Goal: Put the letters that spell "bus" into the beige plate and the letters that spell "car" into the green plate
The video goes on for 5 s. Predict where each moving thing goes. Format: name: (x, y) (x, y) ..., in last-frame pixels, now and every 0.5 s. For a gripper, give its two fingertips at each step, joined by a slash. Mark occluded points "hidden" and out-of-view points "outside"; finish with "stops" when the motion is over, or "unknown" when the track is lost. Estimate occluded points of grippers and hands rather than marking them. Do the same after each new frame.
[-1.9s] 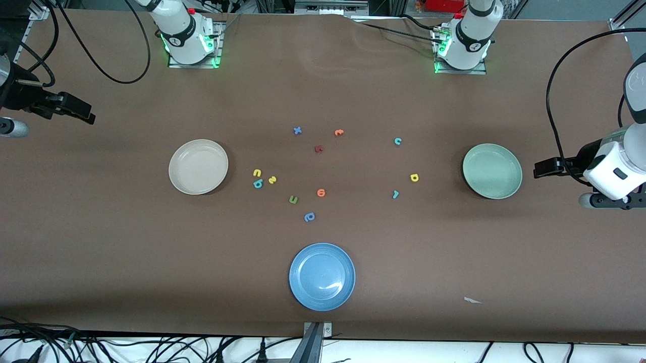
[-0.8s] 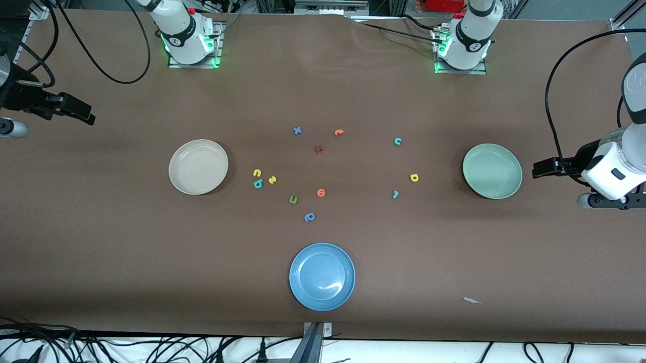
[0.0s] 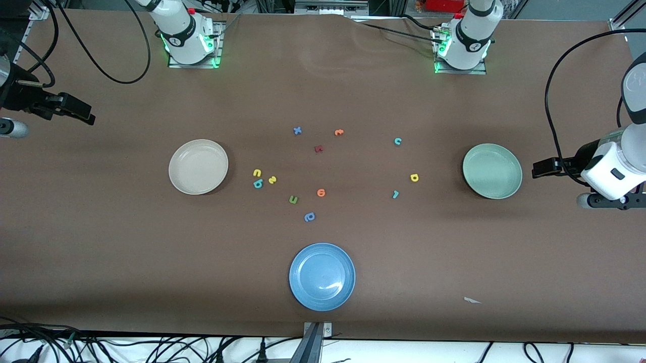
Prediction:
robot's left gripper: (534, 174)/(571, 174) (534, 174)/(571, 174) (534, 174)/(570, 174) (533, 174)/(570, 174) (532, 174)/(569, 174) (532, 174)/(569, 174) (531, 174)/(568, 174) (493, 172)/(526, 172) (449, 184)/(479, 178) (427, 185)/(453, 176) (415, 192)/(438, 183)
robot's right gripper: (53, 116)/(92, 121) (53, 116)/(92, 121) (53, 116)/(92, 121) (53, 116)/(92, 121) (53, 116)/(92, 121) (53, 116)/(92, 121) (53, 116)/(92, 121) (54, 116)/(92, 121) (79, 125)/(117, 128) (135, 146)/(170, 144) (187, 177)/(217, 172)

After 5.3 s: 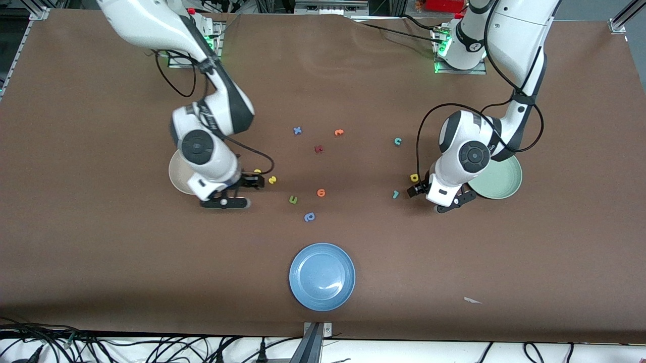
robot's left gripper: (412, 193)/(434, 183) (404, 185)/(426, 176) (404, 180)/(424, 173) (408, 179)/(421, 175) (411, 178)/(417, 176) (418, 177)/(425, 174) (479, 164)/(487, 163) (504, 169)/(512, 169) (501, 174)/(510, 174) (480, 175)/(506, 173) (420, 183)/(445, 174)
robot's right gripper: (230, 187)/(257, 187) (245, 187)/(262, 188) (245, 186)/(262, 187) (246, 186)/(262, 187) (247, 187)/(262, 188) (251, 187)/(262, 188) (254, 188)/(261, 188) (228, 190)/(236, 191) (204, 178)/(212, 179) (200, 176)/(225, 180) (241, 172)/(259, 178)

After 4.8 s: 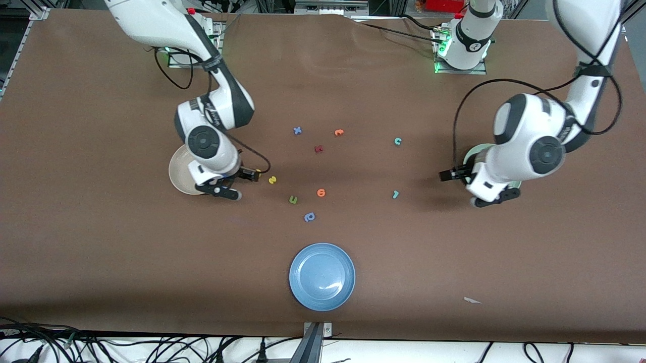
yellow letter u: (256, 172) hidden hidden hidden hidden hidden hidden (205, 176) stops
robot's left gripper: (440, 176)/(467, 169) (397, 195)/(419, 185) (394, 202)/(413, 193) (384, 198)/(401, 189) (387, 199)/(403, 191) (389, 198)/(399, 193) (390, 197)/(396, 194) (403, 201)/(409, 197) (454, 178)/(462, 176) (489, 166)/(497, 165) (487, 167)/(494, 167)
robot's right gripper: (228, 172)/(251, 179) (248, 175)/(264, 180) (251, 175)/(264, 179) (255, 176)/(261, 178) (231, 176)/(238, 178) (199, 175)/(209, 177) (213, 172)/(239, 179) (250, 175)/(267, 183) (262, 178)/(274, 186) (267, 178)/(277, 185) (264, 182)/(269, 185)

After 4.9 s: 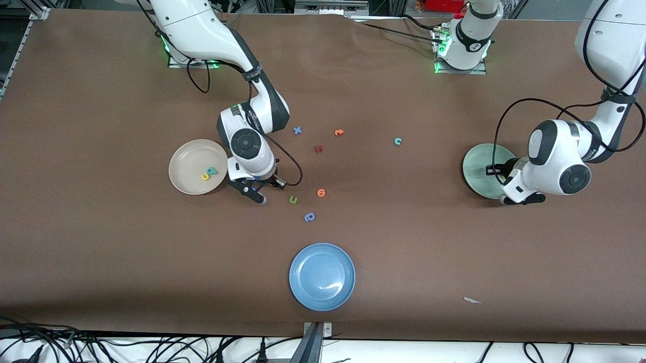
robot's left gripper: (488, 167)/(495, 167) (480, 168)/(500, 167) (438, 162)/(463, 156) (399, 153)/(421, 146) (391, 149)/(412, 141) (390, 149)/(409, 142) (390, 146)/(407, 139) (388, 145)/(403, 139) (388, 144)/(401, 139) (389, 144)/(398, 141) (390, 144)/(396, 141)
robot's right gripper: (268, 181)/(273, 184) (221, 181)/(227, 183) (187, 163)/(202, 167) (170, 171)/(199, 178) (117, 156)/(153, 165) (94, 147)/(133, 155) (72, 143)/(110, 149) (49, 126)/(86, 130) (41, 111)/(79, 116) (37, 116)/(76, 121) (39, 119)/(78, 123)

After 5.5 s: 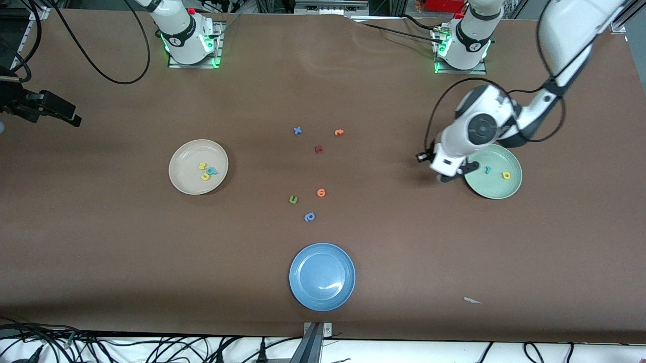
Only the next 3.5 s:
robot's left gripper: (422, 157)/(429, 154) (482, 161)/(490, 159) (483, 167)/(493, 165) (505, 177)/(533, 170) (532, 174)/(568, 166) (550, 173)/(587, 165) (559, 169)/(596, 162) (553, 175)/(590, 169)

